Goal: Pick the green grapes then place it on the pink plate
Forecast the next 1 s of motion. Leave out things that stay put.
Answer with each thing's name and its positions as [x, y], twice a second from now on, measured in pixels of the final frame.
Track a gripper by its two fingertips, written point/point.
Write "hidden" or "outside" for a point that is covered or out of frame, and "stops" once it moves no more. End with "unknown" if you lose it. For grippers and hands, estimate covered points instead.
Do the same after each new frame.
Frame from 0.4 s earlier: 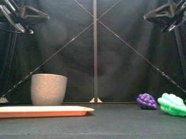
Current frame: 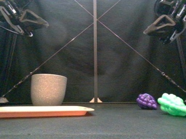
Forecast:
left gripper: [48, 25]/[47, 26] [47, 28]/[45, 30] [44, 35]/[43, 37]
right gripper: [144, 32]/[145, 34] [158, 35]/[159, 52] outside

